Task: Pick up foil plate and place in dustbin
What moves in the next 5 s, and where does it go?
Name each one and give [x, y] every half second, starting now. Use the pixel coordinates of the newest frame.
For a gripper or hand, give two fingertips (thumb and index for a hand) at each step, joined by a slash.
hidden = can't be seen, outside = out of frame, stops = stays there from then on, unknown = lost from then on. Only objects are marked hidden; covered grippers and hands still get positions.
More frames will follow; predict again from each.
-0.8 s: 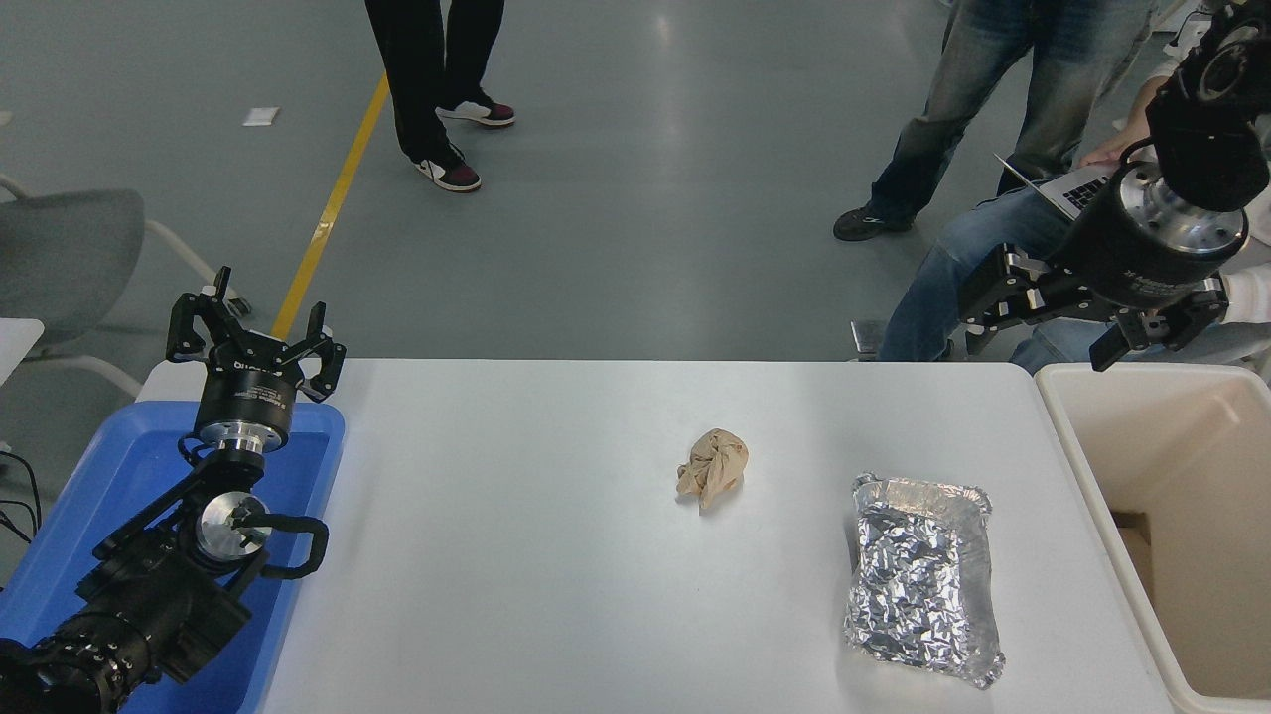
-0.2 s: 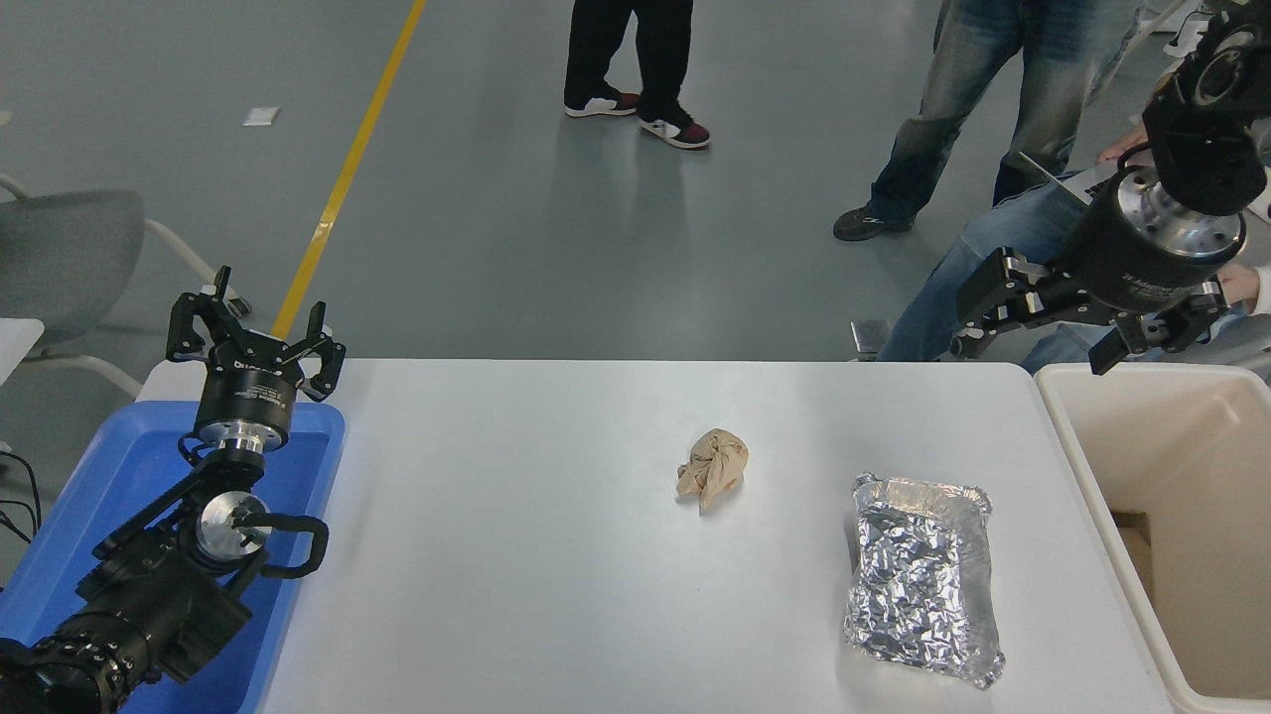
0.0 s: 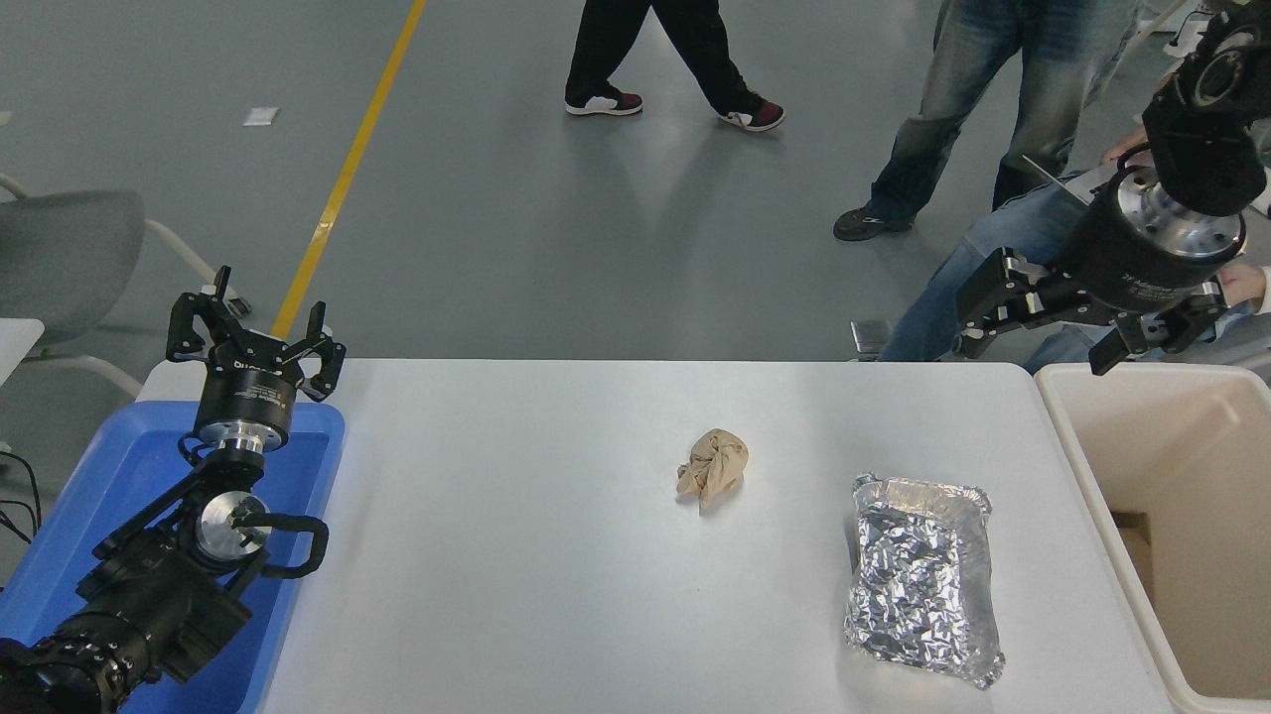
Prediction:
silver foil plate: [921, 577] [921, 577] [921, 577] [921, 577] [921, 577] [921, 577] [929, 580] [938, 578] [963, 547] [971, 486] [976, 432]
left hand: outside outside outside [1015, 13]/[1018, 29] [948, 15]/[951, 25] [966, 22]/[974, 35] [985, 26]/[995, 40] outside outside outside outside
right hand: [1132, 157]/[1102, 161] [1136, 155]/[1105, 161] [1139, 155]/[1107, 160] [1139, 158]/[1107, 161] [1137, 161]/[1105, 163] [1136, 161]/[1104, 163] [1135, 160]/[1103, 162] [1136, 159]/[1104, 161] [1134, 159]/[1102, 159] [1187, 172]/[1161, 175] [1216, 180]/[1193, 184]
robot's right gripper: [985, 352]/[1102, 366] [991, 354]/[1108, 369] [993, 388]/[1108, 405] [986, 474]/[1093, 486] [958, 547]/[1050, 559] [947, 574]/[1028, 584] [985, 585]/[985, 585] [989, 589]/[989, 589] [1024, 553]/[1024, 553] [1049, 493]/[1049, 493] [1037, 423]/[1037, 423]

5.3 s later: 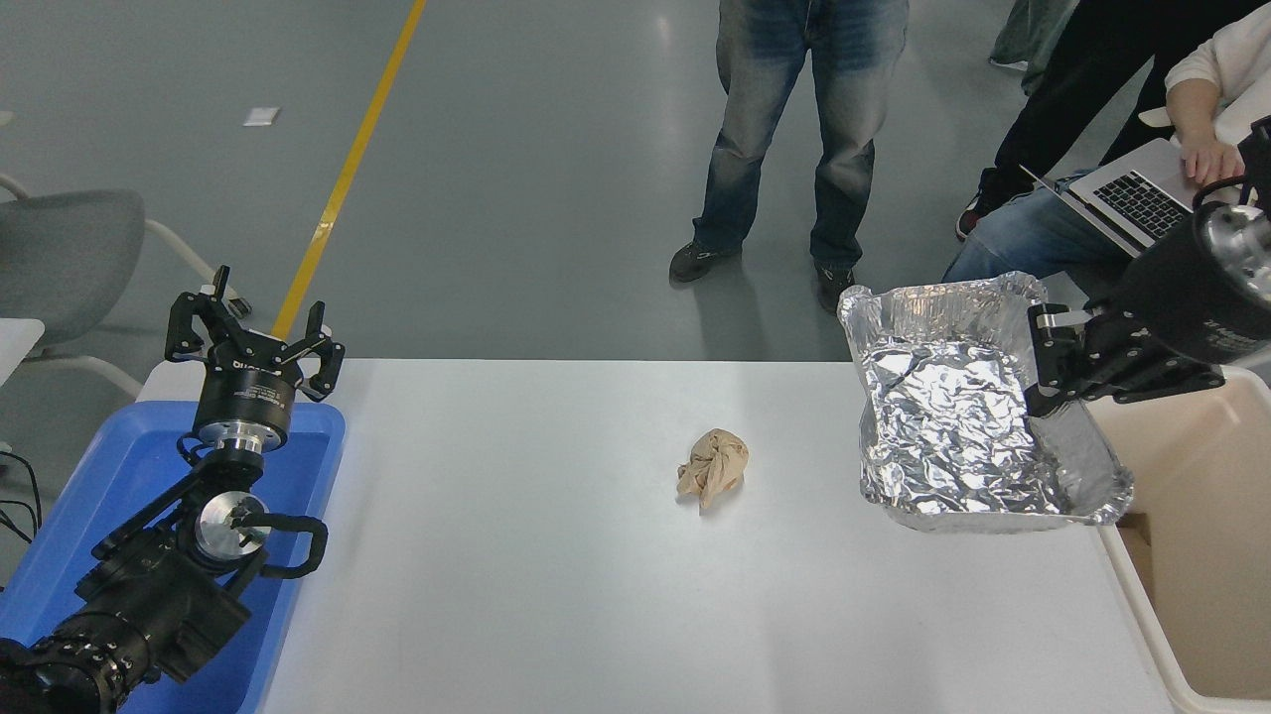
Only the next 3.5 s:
silver foil plate: [977, 407] [1157, 368] [1235, 441] [1250, 476] [1257, 508] [1177, 601] hidden hidden
right hand: [1213, 178]/[1190, 182] [1215, 185]/[1194, 188] [1216, 182]/[1194, 185] [1206, 180]/[1182, 182] [1146, 143]/[1098, 147] [1146, 158]/[1100, 165] stops
robot's right gripper: [1054, 403]/[1054, 403] [1254, 391]/[1254, 391] outside outside outside outside [1252, 445]/outside [1130, 427]/[1235, 468]

